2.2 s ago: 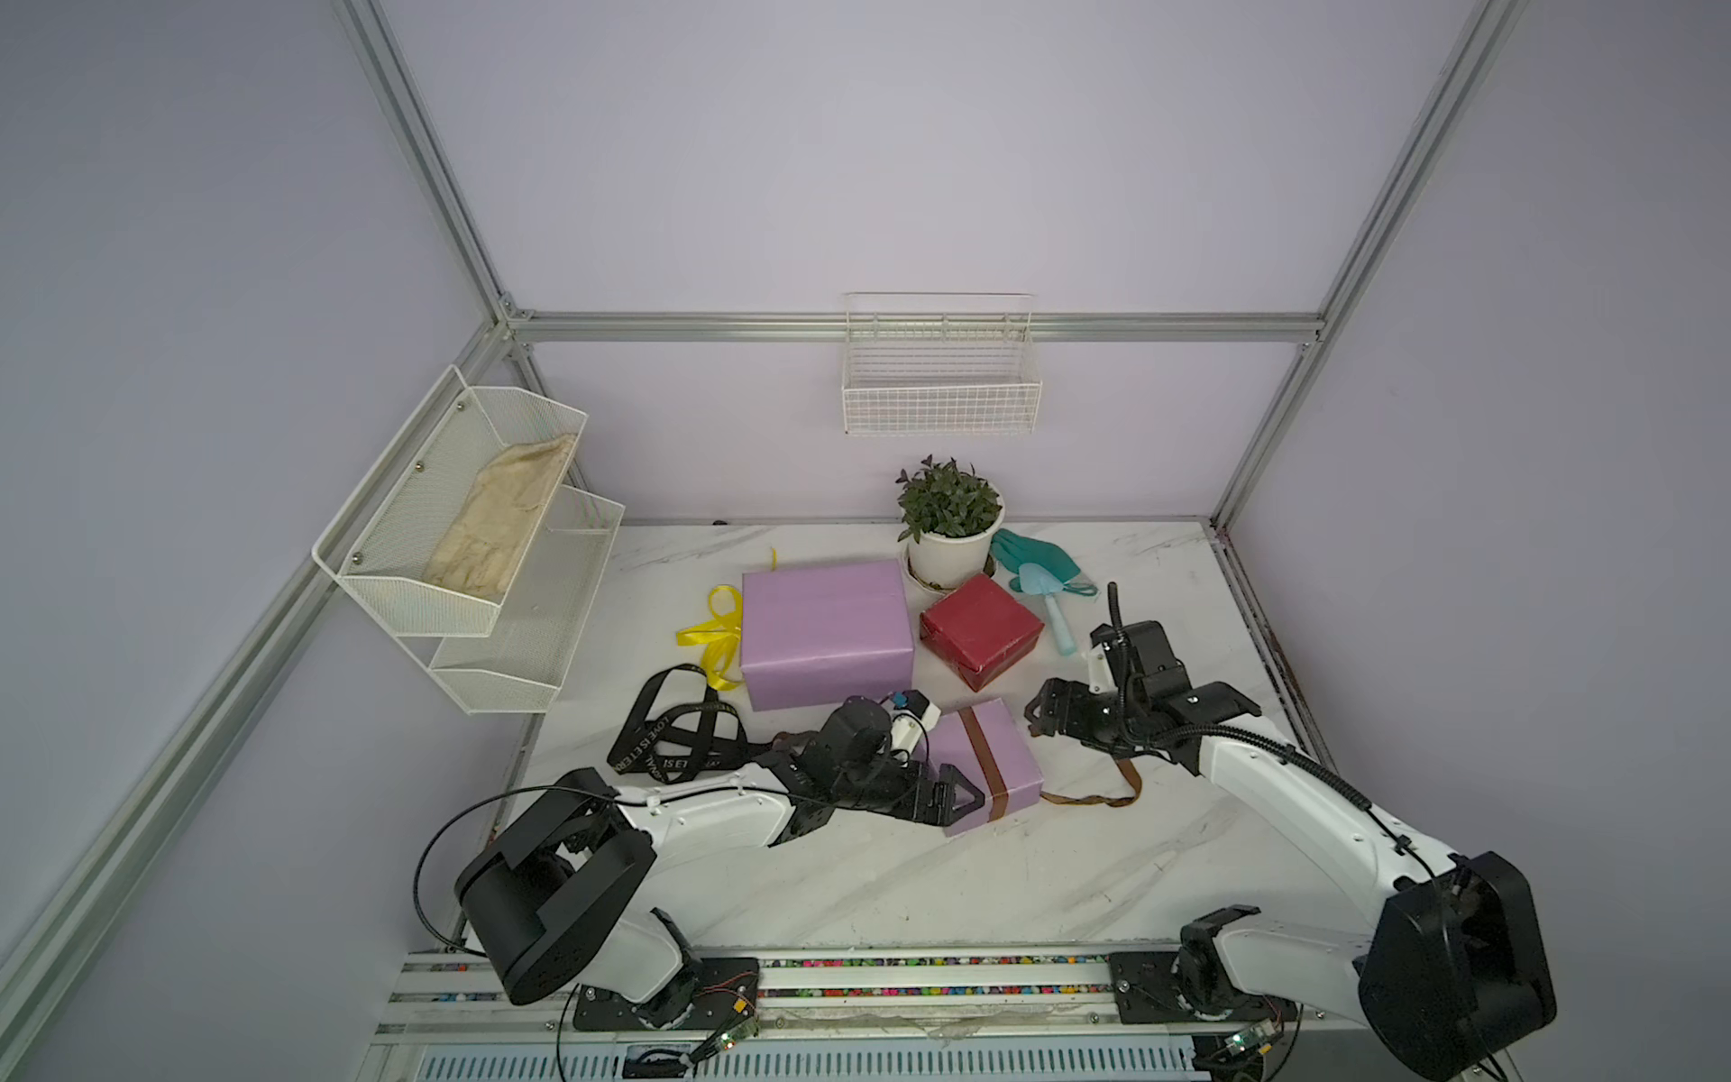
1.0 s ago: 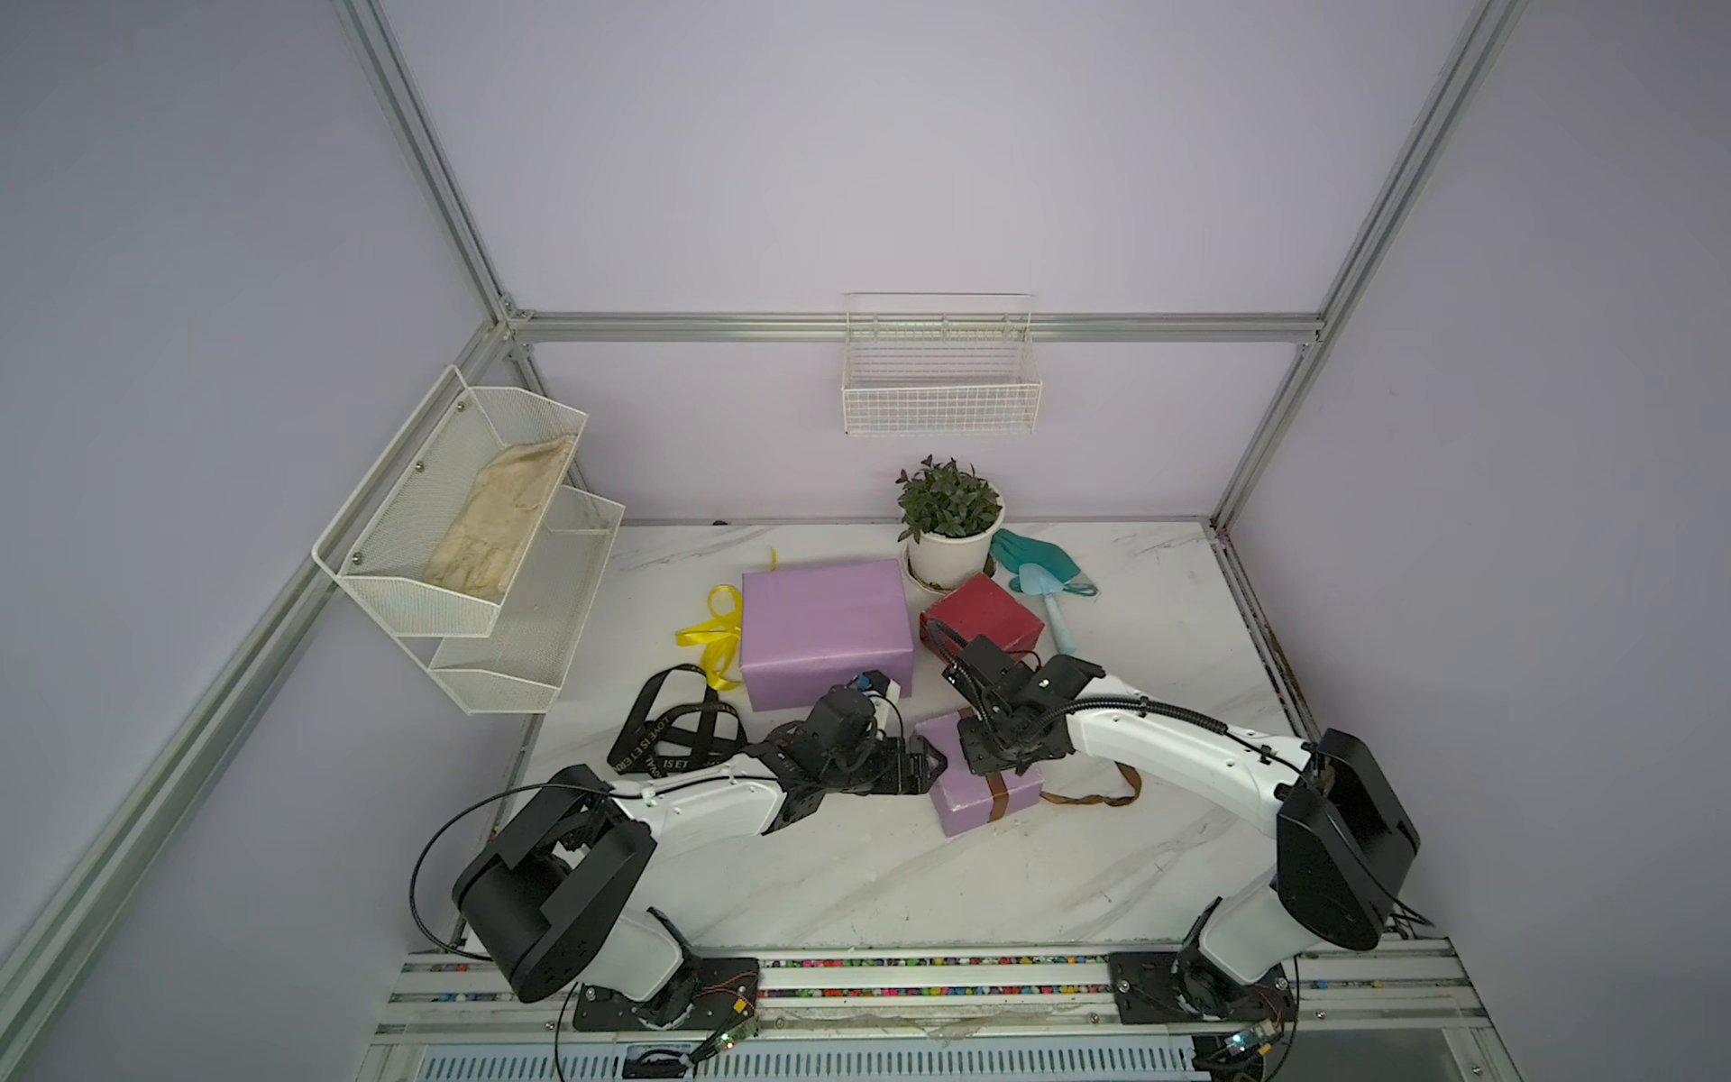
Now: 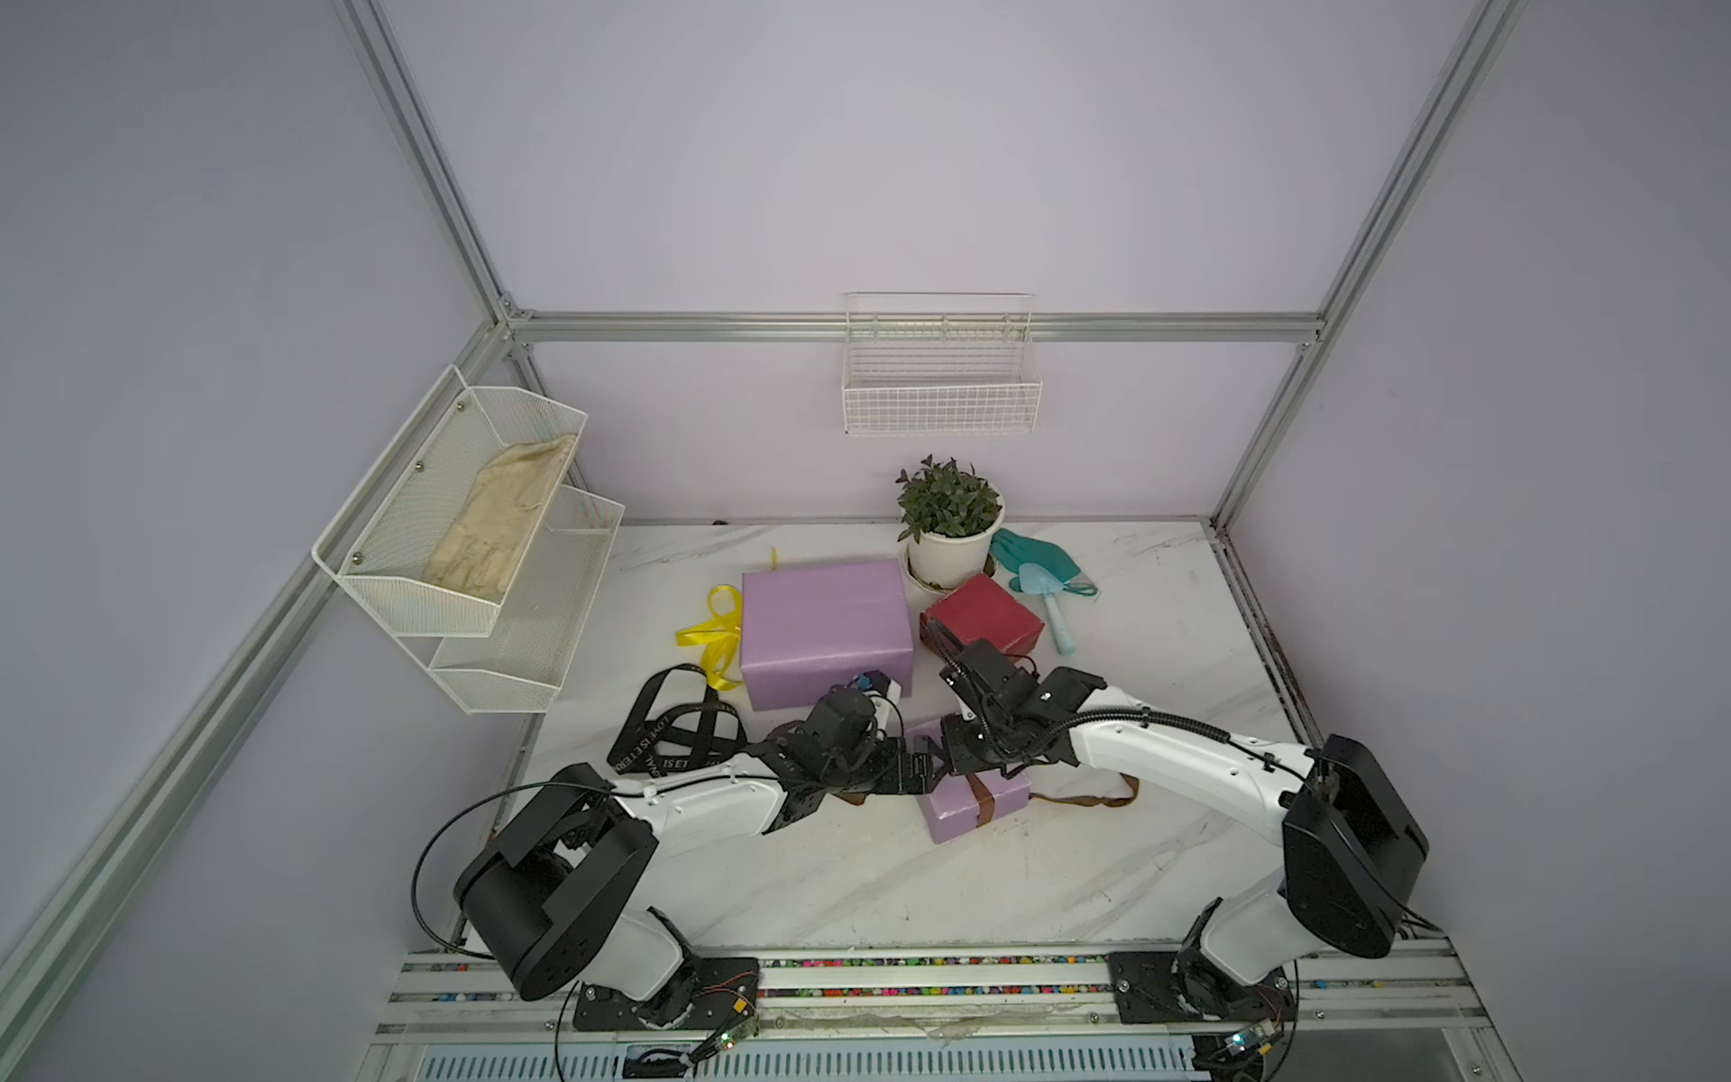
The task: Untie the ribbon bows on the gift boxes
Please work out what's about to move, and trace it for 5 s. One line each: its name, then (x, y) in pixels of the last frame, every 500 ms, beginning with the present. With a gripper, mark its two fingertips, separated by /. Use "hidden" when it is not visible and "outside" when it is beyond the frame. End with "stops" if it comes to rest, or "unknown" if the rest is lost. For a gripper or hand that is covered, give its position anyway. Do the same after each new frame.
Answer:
brown ribbon: (1001, 784) (969, 775) (961, 765) (962, 730) (962, 696) (957, 703) (959, 712) (963, 724) (963, 718) (963, 709) (953, 744)
robot's left gripper: (896, 766)/(950, 764) (891, 765)/(945, 763) (902, 756)/(957, 756) (898, 754)/(955, 757) (896, 757)/(954, 762) (904, 700)/(956, 737) (920, 672)/(971, 713) (953, 640)/(995, 682) (986, 668)/(988, 669) (973, 711)/(974, 712) (979, 714)/(980, 714)
robot's right gripper: (953, 753)/(955, 753) (945, 738)/(948, 738) (945, 707)/(947, 707) (954, 607)/(956, 608) (975, 538)/(976, 538) (972, 543)/(974, 543) (990, 570)/(991, 570) (999, 614)/(1001, 614) (999, 601)/(1000, 601) (1056, 557)/(1059, 558) (1011, 641)/(1075, 646)

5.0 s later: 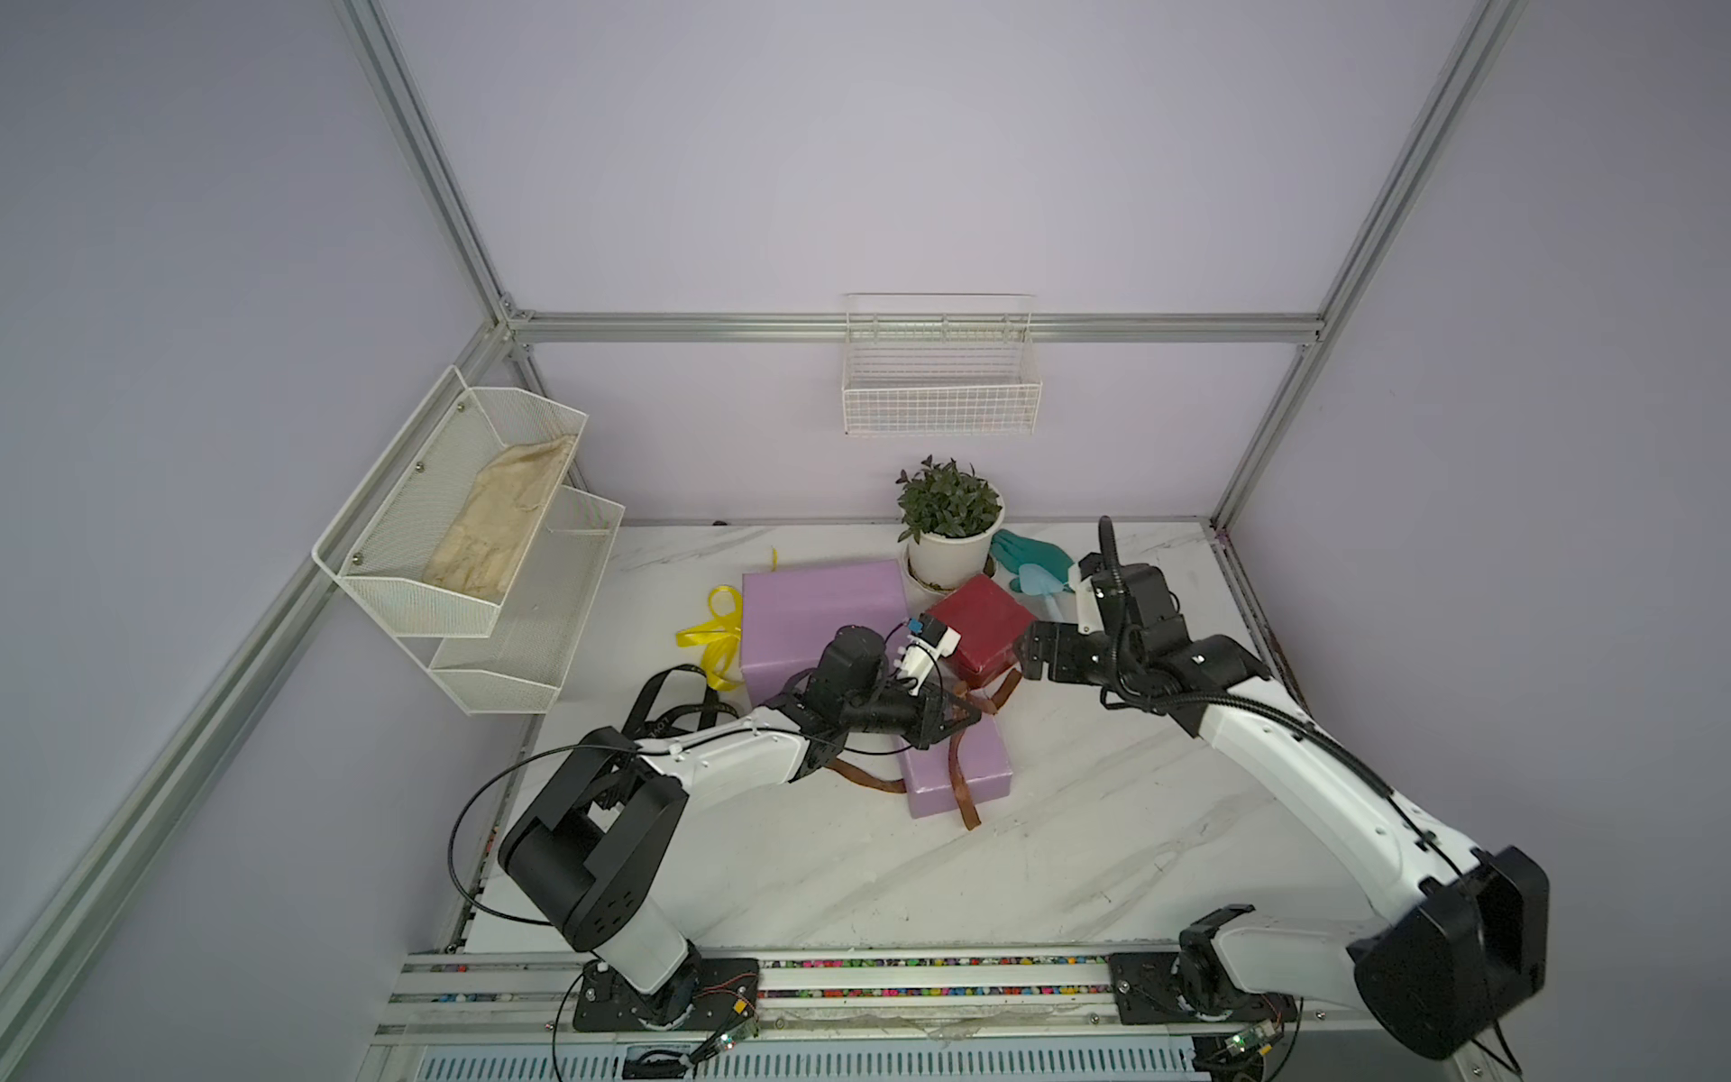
brown ribbon: (952, 747) (952, 741) (974, 730) (988, 669) (964, 605) (905, 581) (856, 615) (851, 641) (854, 681) (853, 730) (845, 739)
robot's left gripper: (979, 714)/(980, 715) (984, 702)/(985, 702) (1003, 663)/(1004, 663) (1029, 577)/(1030, 577) (977, 500)/(978, 500) (911, 427)/(912, 427) (798, 517)/(800, 517) (771, 663)/(773, 662) (775, 740)/(777, 740) (729, 752)/(793, 738) (725, 718)/(790, 704)
robot's right gripper: (1013, 646)/(1077, 651) (984, 735)/(1027, 741) (969, 732)/(1010, 738) (980, 723)/(1027, 733) (993, 723)/(1046, 734) (998, 712)/(1054, 722) (1001, 696)/(1059, 705) (1004, 692)/(1063, 700) (928, 622)/(972, 624) (879, 631)/(929, 636) (921, 652)/(930, 653)

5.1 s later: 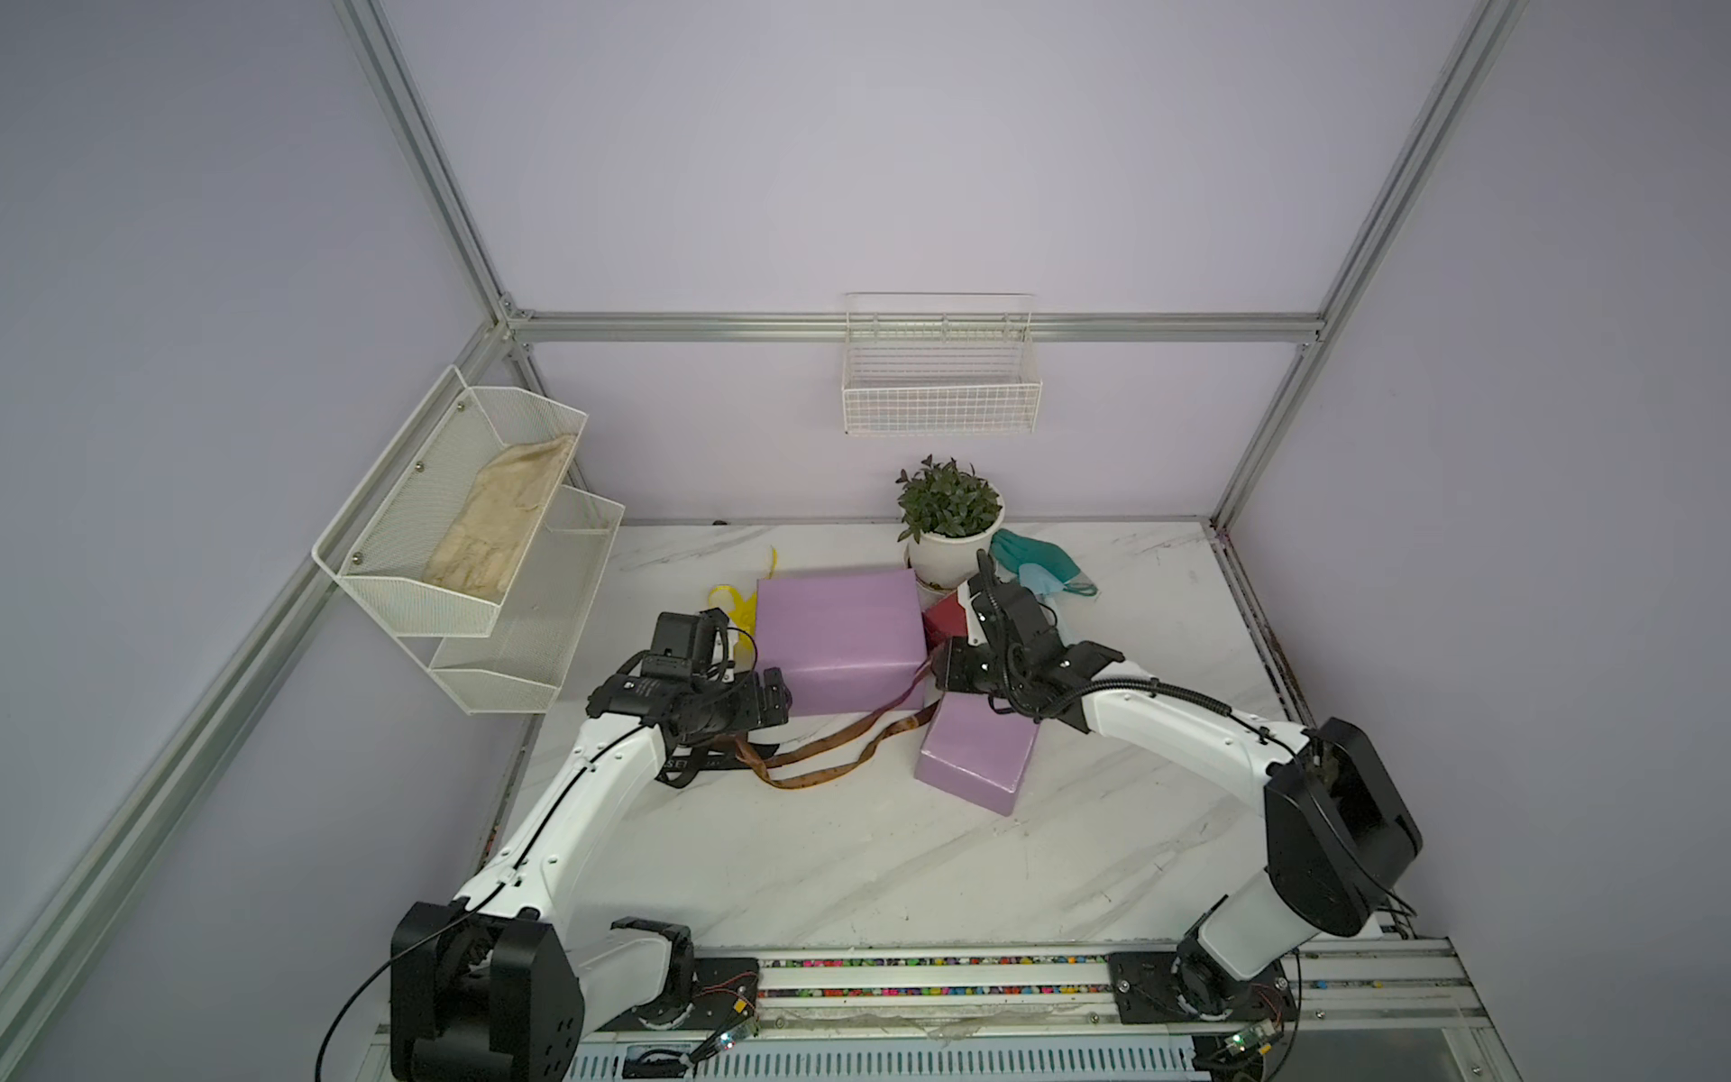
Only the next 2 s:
robot's left gripper: (726, 713)/(791, 699) (718, 698)/(783, 682) (673, 666)/(741, 648) (657, 679)/(727, 672) (662, 658)/(731, 657)
robot's right gripper: (933, 662)/(936, 662) (881, 741)/(883, 740) (830, 788)/(893, 763) (1052, 670)/(1121, 671) (1075, 662)/(1138, 661)

